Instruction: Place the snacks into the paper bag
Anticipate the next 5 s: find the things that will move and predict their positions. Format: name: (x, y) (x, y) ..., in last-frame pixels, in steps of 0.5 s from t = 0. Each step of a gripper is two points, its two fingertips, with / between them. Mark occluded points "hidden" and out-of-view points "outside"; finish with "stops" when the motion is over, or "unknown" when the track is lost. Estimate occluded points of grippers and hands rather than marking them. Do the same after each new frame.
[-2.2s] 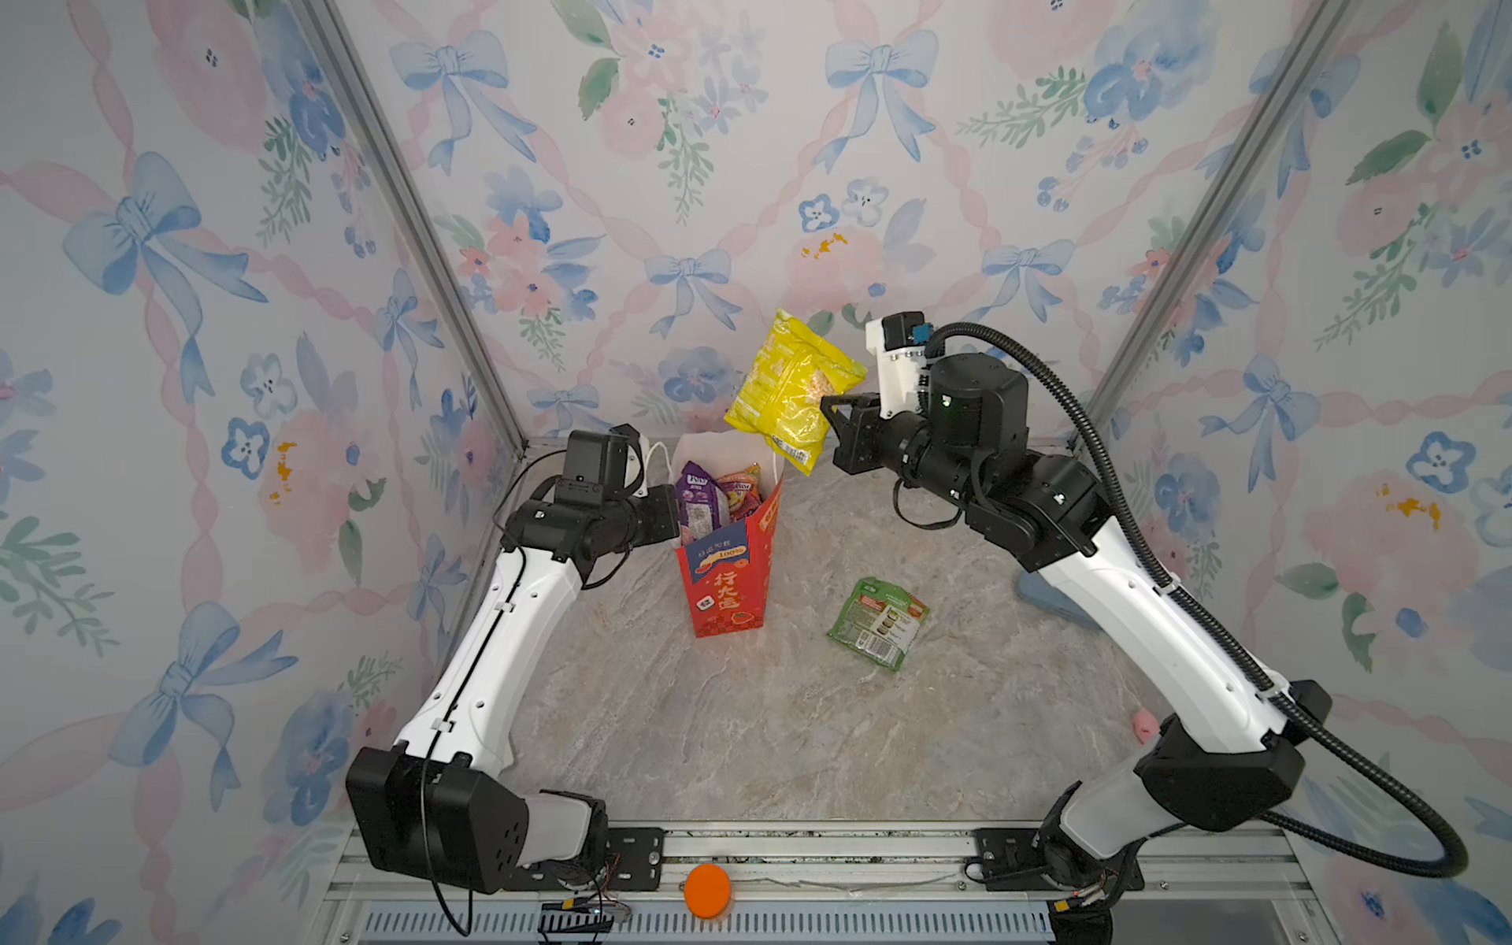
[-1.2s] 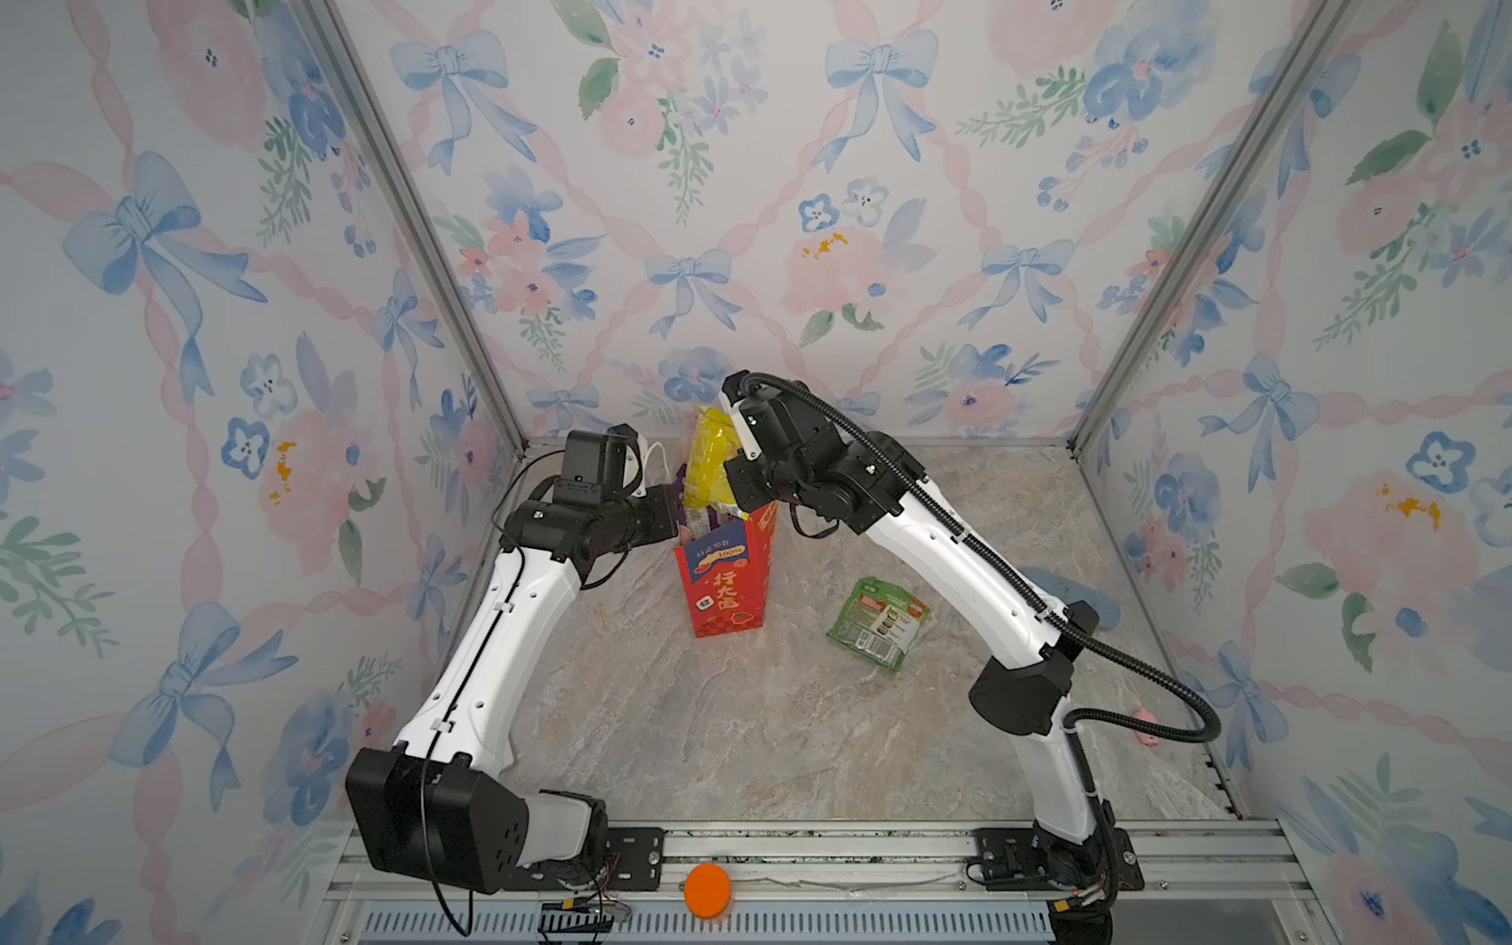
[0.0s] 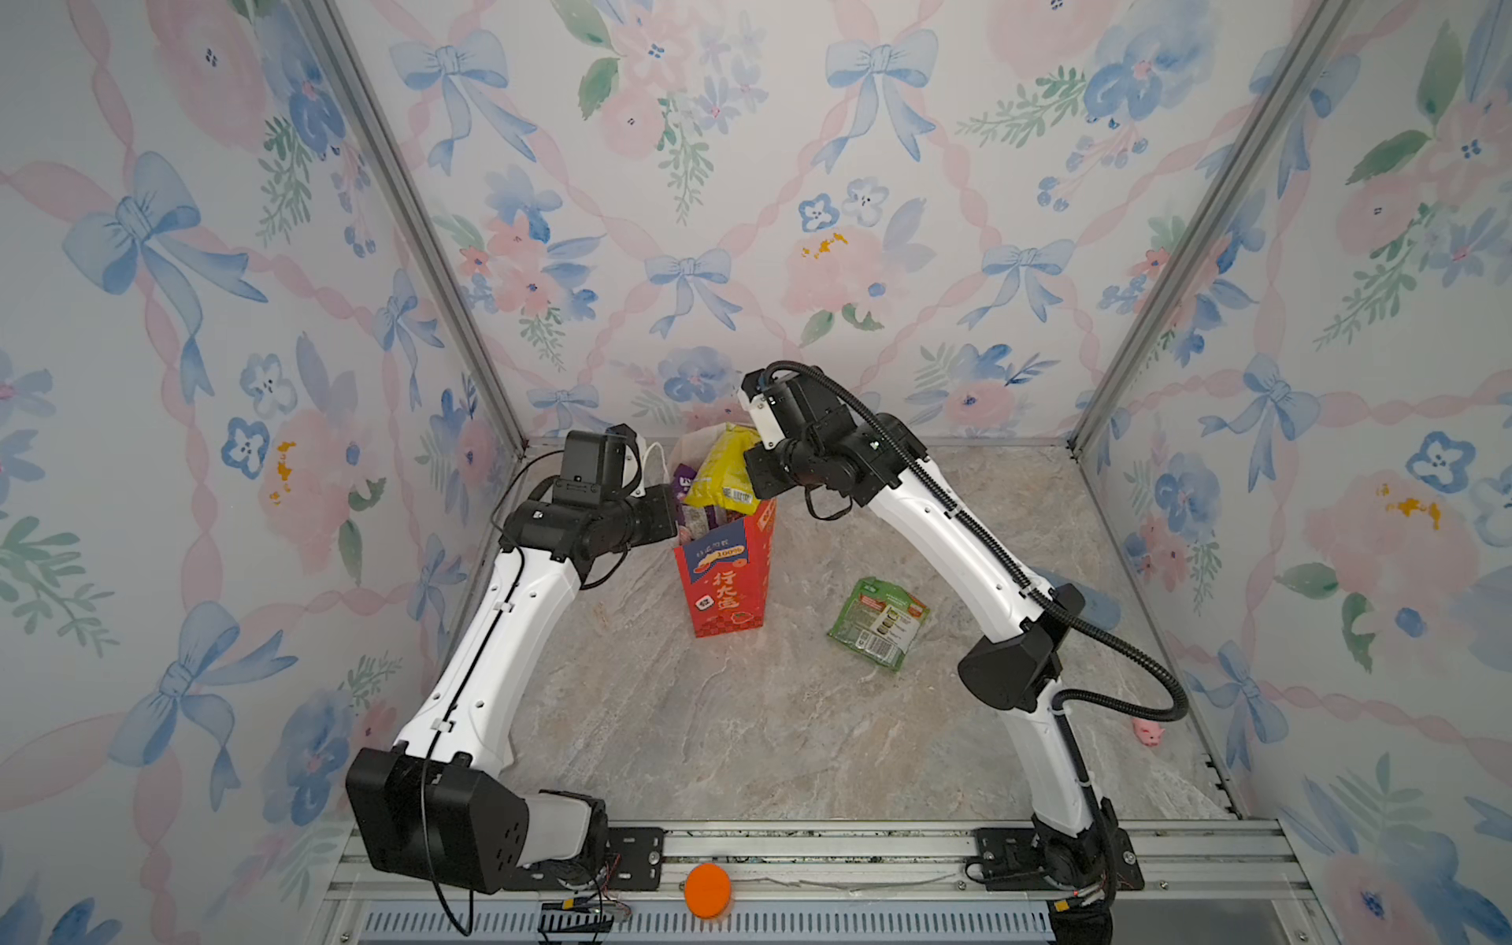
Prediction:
robot's right gripper: (754, 463)/(755, 462) (744, 470)/(745, 470) (755, 467)/(756, 467) (740, 471)/(744, 470) (730, 478)/(763, 464) (740, 453)/(776, 438) (736, 490)/(757, 481) (725, 492)/(740, 485) (714, 490)/(750, 476) (752, 449)/(770, 442) (741, 490)/(746, 487)

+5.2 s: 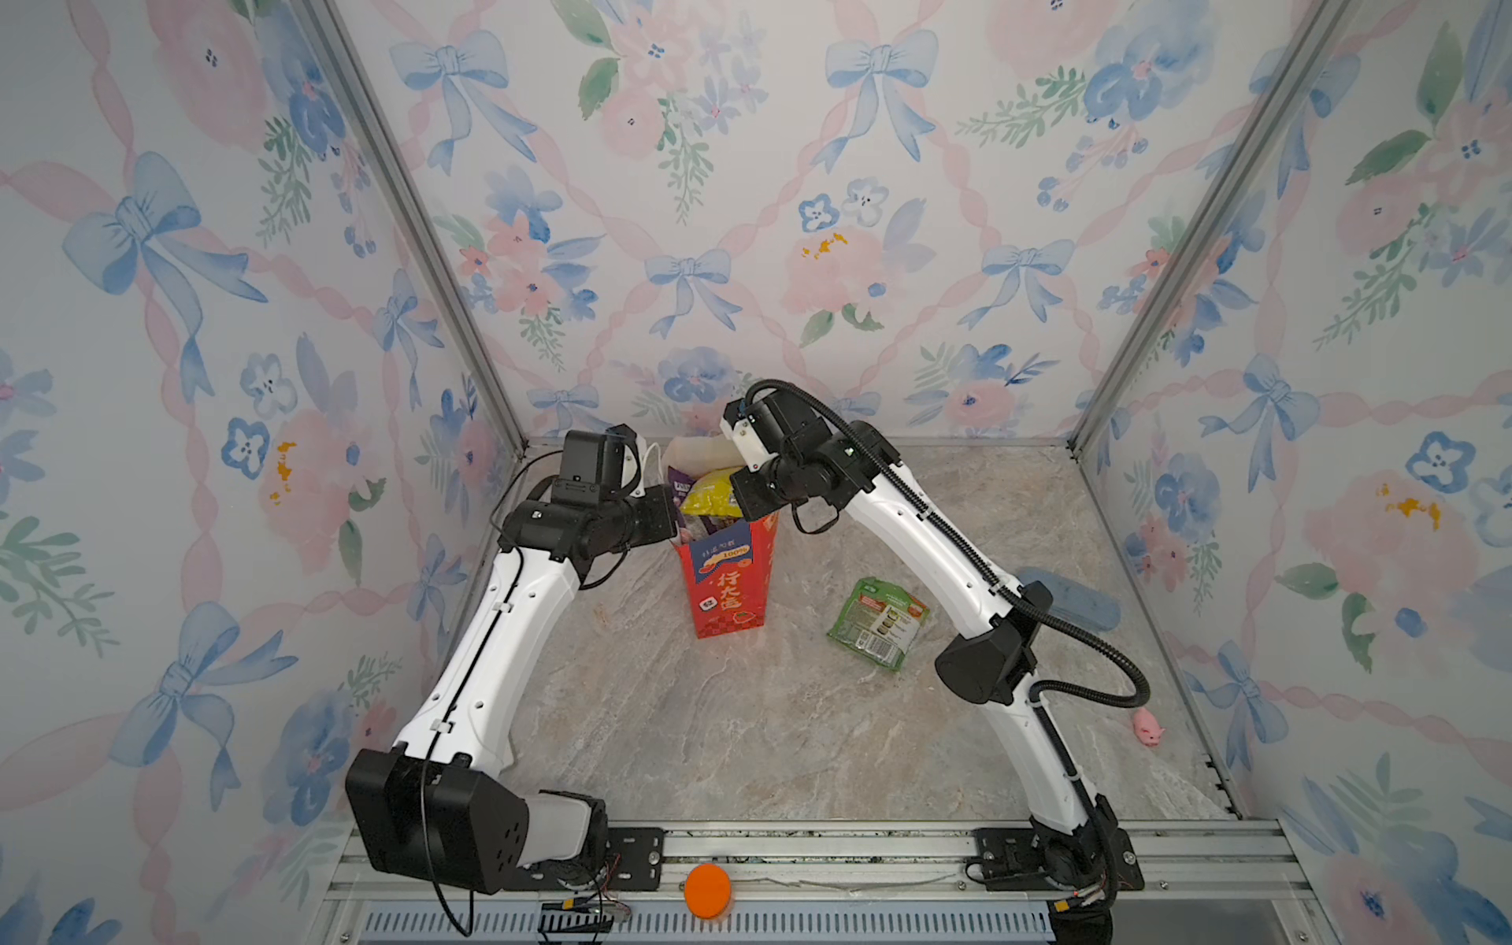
green snack packet: (879, 621) (879, 621) (879, 621) (879, 621) (879, 621) (867, 616) (860, 600) (864, 529) (826, 425) (772, 430) (720, 494)
robot's right gripper: (738, 495)/(741, 494) (720, 507)/(746, 494) (788, 481)/(832, 467) (893, 618)/(931, 632) (883, 627)/(917, 644) (881, 626)/(897, 634) (885, 626)/(887, 627) (889, 523)/(891, 524) (878, 414)/(880, 414) (762, 418)/(764, 418) (733, 454)/(773, 452)

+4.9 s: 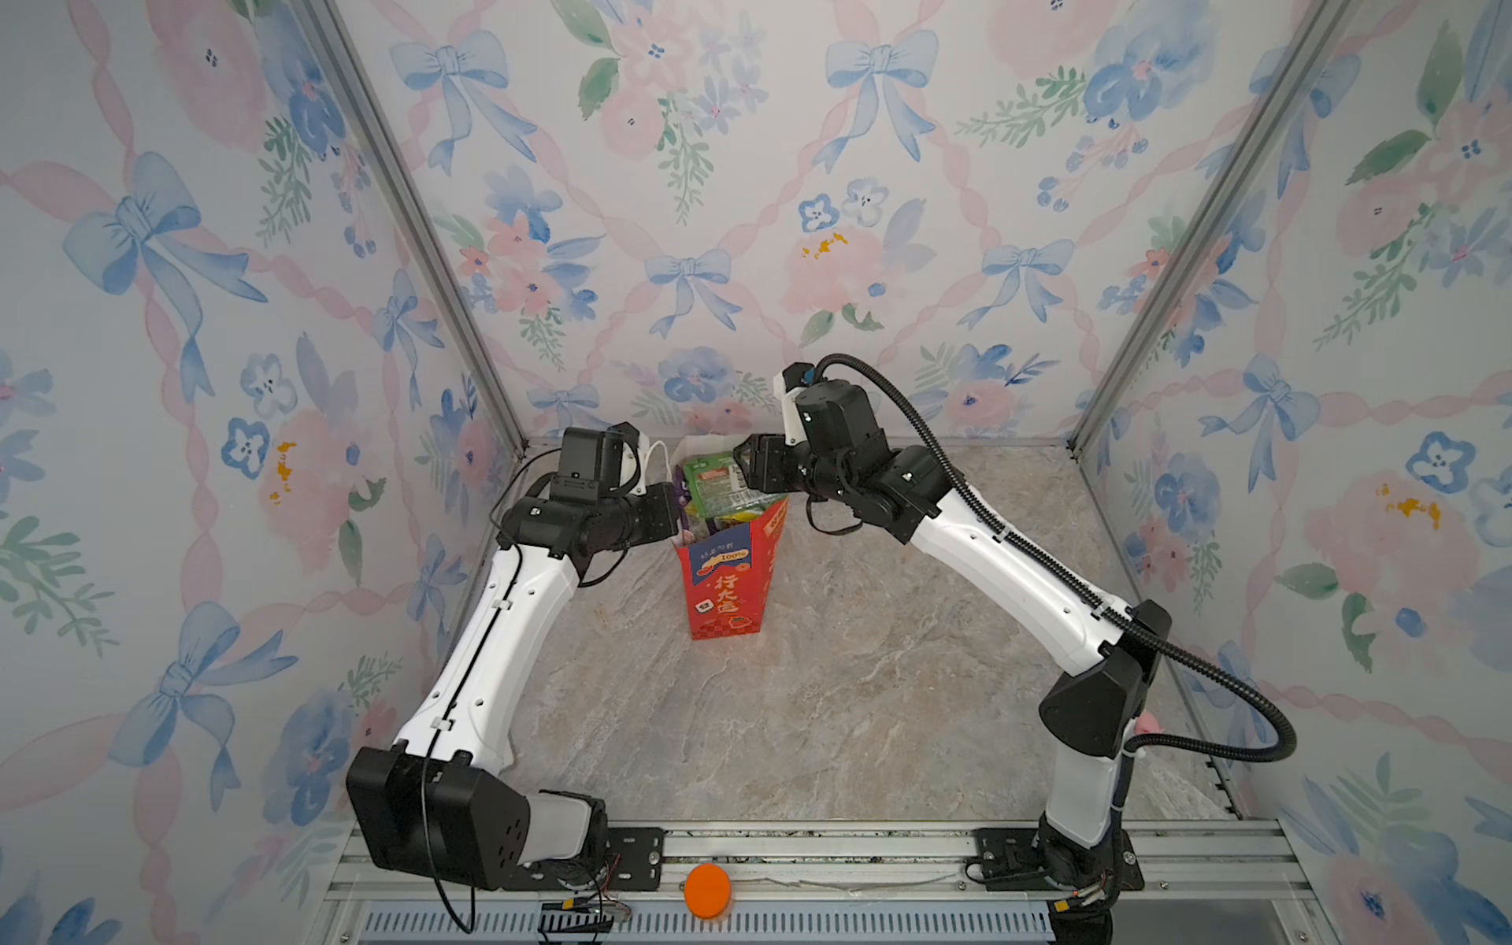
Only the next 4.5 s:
robot's left gripper: (678, 513)/(679, 513) (677, 513)/(678, 513) (676, 514)/(677, 514) (675, 512)/(676, 512) (651, 515)/(696, 502) (621, 496)/(681, 483) (557, 545)/(621, 529) (545, 596)/(609, 578) (552, 595)/(614, 580) (578, 588)/(637, 581)
robot's right gripper: (734, 453)/(770, 452) (729, 423)/(749, 419) (723, 504)/(733, 500) (705, 514)/(734, 502) (749, 428)/(804, 406) (851, 472)/(911, 460) (959, 570)/(1024, 566) (997, 574)/(1059, 581) (979, 576)/(1038, 581) (978, 567)/(1037, 572)

